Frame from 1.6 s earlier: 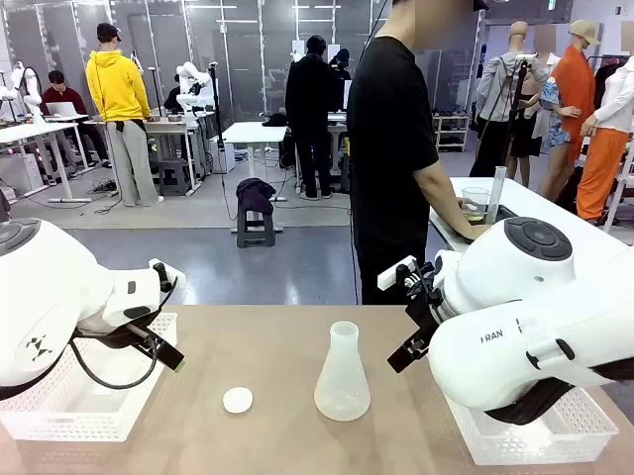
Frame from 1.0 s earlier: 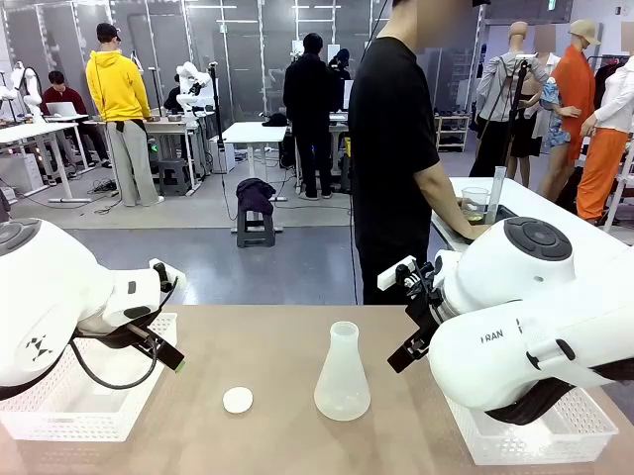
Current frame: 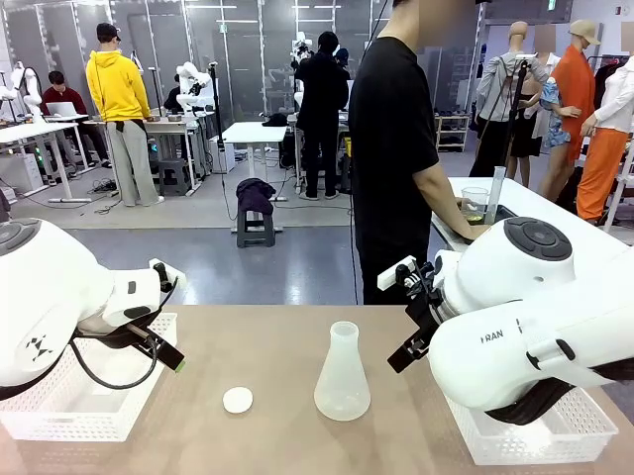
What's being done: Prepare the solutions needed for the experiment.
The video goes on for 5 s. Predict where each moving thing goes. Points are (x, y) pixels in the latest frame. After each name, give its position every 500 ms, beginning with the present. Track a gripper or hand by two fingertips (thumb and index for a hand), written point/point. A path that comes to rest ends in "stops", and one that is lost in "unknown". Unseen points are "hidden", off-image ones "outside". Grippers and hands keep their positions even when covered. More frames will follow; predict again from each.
plastic graduated cylinder: (494, 200) (494, 200) (494, 200) (494, 200) (494, 200) (494, 200) (487, 192) (418, 188) (334, 193) (280, 197) (268, 210)
clear measuring beaker with handle: (474, 204) (474, 204) (474, 204) (474, 204) (474, 204) (474, 204) (471, 204) (455, 192) (389, 193) (346, 200) (334, 214)
hand on the left: (492, 227)/(500, 234) (492, 227)/(500, 234) (492, 227)/(500, 234) (493, 227)/(502, 234) (493, 227)/(504, 234) (489, 217)/(500, 222) (486, 199)/(492, 205) (419, 197)/(420, 208) (338, 201)/(337, 212) (286, 202)/(283, 220) (276, 215)/(270, 235)
hand on the right: (468, 200)/(473, 207) (468, 200)/(473, 207) (468, 200)/(473, 207) (467, 199)/(474, 205) (467, 198)/(475, 203) (465, 194)/(474, 200) (465, 194)/(475, 199) (459, 181)/(466, 189) (401, 185)/(379, 189) (364, 193)/(337, 192) (354, 203)/(341, 220)
robot's left gripper: (178, 366)/(146, 345) (178, 366)/(146, 345) (178, 366)/(146, 345) (184, 362)/(155, 340) (132, 326)/(107, 331) (123, 308)/(101, 329) (120, 294)/(113, 326) (94, 294)/(108, 340) (99, 297)/(109, 343) stops
robot's right gripper: (429, 342)/(396, 367) (429, 342)/(396, 367) (429, 342)/(396, 367) (431, 336)/(397, 360) (489, 327)/(450, 341) (510, 319)/(470, 334) (519, 308)/(493, 338) (517, 286)/(536, 329) (511, 282)/(535, 321) (515, 291)/(539, 327) (515, 315)/(541, 341)

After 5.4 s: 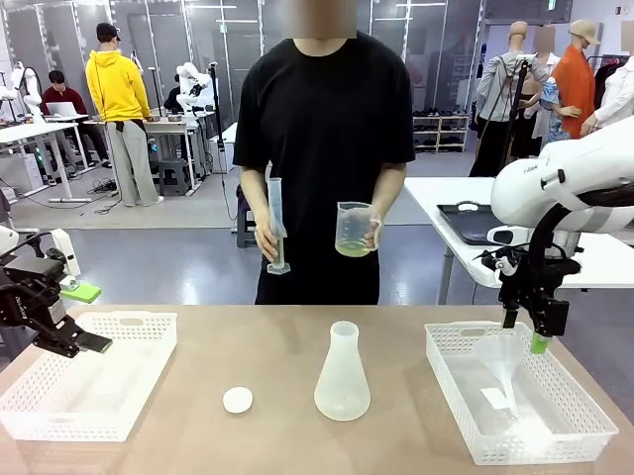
translucent plastic funnel: (501, 363) (501, 363) (501, 363) (499, 360) (497, 357) (494, 343) (499, 301) (493, 289) (487, 278) (472, 265) (389, 241)
plastic graduated cylinder: (276, 227) (270, 240) (254, 252) (261, 251) (267, 250) (271, 249) (271, 255) stops
clear measuring beaker with handle: (355, 230) (359, 243) (352, 245) (351, 247) (351, 249) stops
hand on the left: (284, 234)/(277, 254) (280, 246)/(272, 268) (265, 259)/(259, 282) (271, 257)/(265, 282) (277, 255)/(272, 281) (282, 255)/(276, 282) (283, 259)/(279, 283) stops
hand on the right: (375, 220)/(365, 237) (379, 233)/(369, 251) (373, 231)/(366, 251) (373, 236)/(364, 255) (373, 240)/(362, 258) (372, 243)/(360, 260) (374, 245)/(361, 261) stops
robot's right gripper: (510, 330)/(536, 353) (505, 335)/(530, 357) (501, 347)/(521, 362) (505, 348)/(515, 356) (511, 353)/(511, 353) (508, 338)/(510, 339) (515, 292)/(516, 295) (518, 261)/(520, 264) (520, 263)/(521, 266) (482, 260)/(484, 263) (404, 238)/(407, 241)

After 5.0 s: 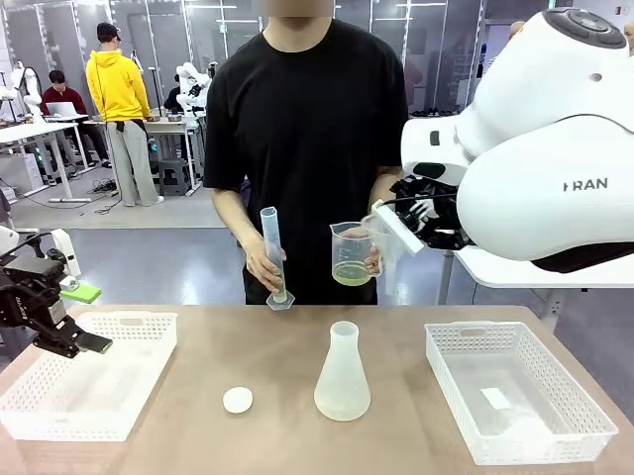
translucent plastic funnel: (389, 241) (350, 239) (344, 247) (343, 266) (342, 284) (339, 303) (343, 318) stops
clear measuring beaker with handle: (354, 253) (353, 255) (353, 256) (353, 256) (353, 257) (354, 257) (355, 258) (356, 258) (356, 258) (359, 258) (371, 257)
hand on the right: (379, 246)/(365, 263) (378, 248)/(362, 265) (378, 249)/(364, 266) (378, 249)/(364, 266) (379, 250)/(364, 267) (380, 251)/(365, 267) (380, 251)/(366, 268) (381, 251)/(367, 268) (381, 251)/(367, 268) (385, 251)/(370, 268) (396, 248)/(384, 267)
robot's right gripper: (404, 238)/(407, 241) (370, 239)/(372, 242) (363, 248)/(366, 250) (362, 266)/(364, 268) (361, 282)/(363, 285) (352, 298)/(362, 307) (346, 298)/(364, 315) (345, 299)/(363, 315) (345, 299)/(363, 315) (348, 285)/(367, 301) (431, 256)/(451, 276)

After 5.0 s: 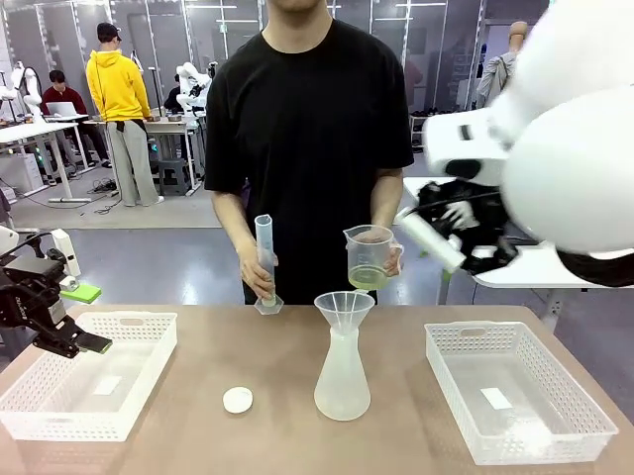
plastic graduated cylinder: (266, 265) (262, 262) (272, 271) (272, 270) (272, 269) (270, 266) (270, 264) (273, 257) (276, 255) (280, 256) (268, 260)
clear measuring beaker with handle: (371, 257) (400, 257) (407, 270) (406, 271) (405, 272) (404, 272) (401, 271) (392, 266) (386, 265) (397, 255) (388, 258)
hand on the left: (276, 262)/(273, 289) (263, 251)/(263, 281) (277, 262)/(272, 287) (280, 262)/(272, 286) (283, 262)/(272, 285) (282, 259)/(269, 283) (282, 257)/(269, 280) (286, 252)/(270, 274) (289, 250)/(272, 271) (285, 248)/(279, 271) (276, 253)/(275, 280)
hand on the right: (396, 248)/(384, 267) (406, 232)/(422, 255) (408, 237)/(424, 253) (402, 239)/(415, 254) (396, 241)/(406, 254) (389, 242)/(397, 255) (381, 242)/(387, 252) (371, 235)/(366, 249) (367, 233)/(358, 250) (380, 227)/(367, 251) (383, 235)/(363, 251)
robot's right gripper: (431, 256)/(451, 276) (483, 303)/(494, 327) (483, 298)/(494, 322) (525, 338)/(527, 352) (499, 325)/(495, 313) (474, 267)/(476, 239) (462, 215)/(471, 187) (468, 215)/(478, 188) (455, 267)/(457, 241) (457, 298)/(460, 253) (459, 299)/(463, 247)

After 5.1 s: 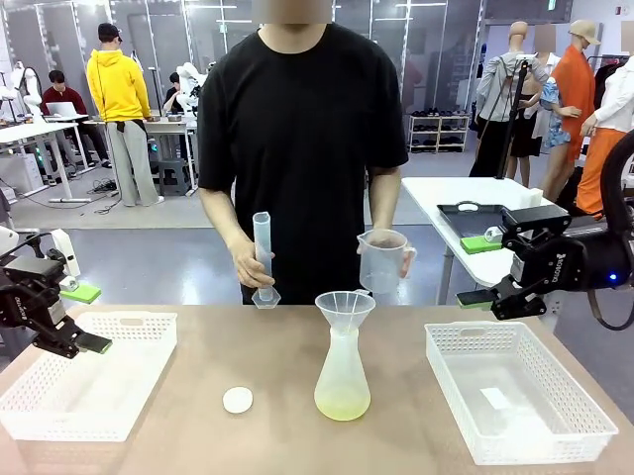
plastic graduated cylinder: (263, 260) (263, 260) (266, 265) (340, 254) (402, 265) (446, 308) (457, 317) stops
clear measuring beaker with handle: (383, 260) (371, 254) (368, 249) (437, 262) (485, 288) (499, 334) (501, 344) stops
hand on the left: (273, 255)/(272, 283) (270, 254)/(265, 277) (272, 259)/(270, 283) (344, 247)/(346, 270) (405, 259)/(408, 280) (450, 305)/(449, 323) (390, 298)/(389, 312) (260, 282)/(259, 294) (230, 304)/(224, 318) (229, 305)/(224, 318) (234, 305)/(230, 319)
hand on the right: (381, 238)/(360, 251) (374, 234)/(347, 245) (372, 231)/(346, 240) (436, 238)/(413, 254) (474, 263)/(472, 277) (475, 315)/(517, 315) (438, 312)/(473, 314) (379, 290)/(386, 302) (370, 288)/(377, 301) (369, 288)/(376, 300) (372, 293)/(380, 302)
robot's right gripper: (459, 299)/(463, 247) (459, 299)/(463, 247) (459, 299)/(463, 247) (459, 299)/(463, 247) (454, 293)/(452, 245) (429, 250)/(404, 222) (409, 255)/(372, 241) (409, 251)/(372, 236) (408, 280)/(371, 270) (397, 301)/(361, 292) (385, 307)/(357, 300)

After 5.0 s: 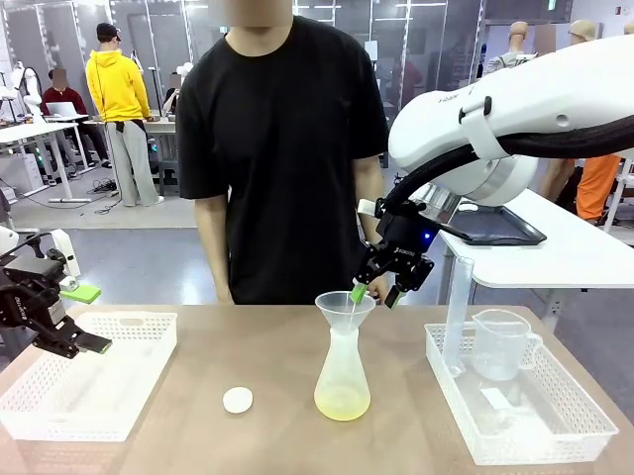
translucent plastic funnel: (344, 316) (344, 316) (346, 314) (345, 314) (343, 293) (342, 268) (357, 250) (424, 262) (495, 304) (507, 344) (508, 368)
translucent conical flask: (343, 378) (343, 378) (343, 378) (343, 378) (343, 378) (343, 378) (343, 378) (340, 376) (335, 352) (328, 318) (321, 313)
hand on the left: (234, 305)/(230, 319) (238, 305)/(234, 320) (240, 304)/(236, 320) (240, 304)/(236, 320) (243, 293)/(239, 307) (247, 280)/(244, 291) (285, 291)/(279, 312) (335, 318)/(332, 354) (326, 298)/(337, 328) (318, 268)/(333, 292) (315, 264)/(330, 287)
hand on the right: (372, 293)/(380, 302) (378, 293)/(385, 304) (380, 294)/(386, 304) (380, 294)/(386, 304) (379, 297)/(386, 305) (377, 300)/(385, 307) (376, 301)/(384, 307) (376, 297)/(380, 304) (377, 293)/(379, 300) (371, 284)/(377, 293) (350, 271)/(365, 278)
robot's right gripper: (385, 307)/(357, 300) (374, 310)/(364, 308) (368, 303)/(365, 302) (366, 301)/(364, 301) (364, 286)/(362, 285) (362, 259)/(360, 258) (368, 228)/(366, 228) (451, 246)/(449, 245) (533, 303)/(532, 301) (536, 341)/(534, 340) (538, 367)/(536, 366)

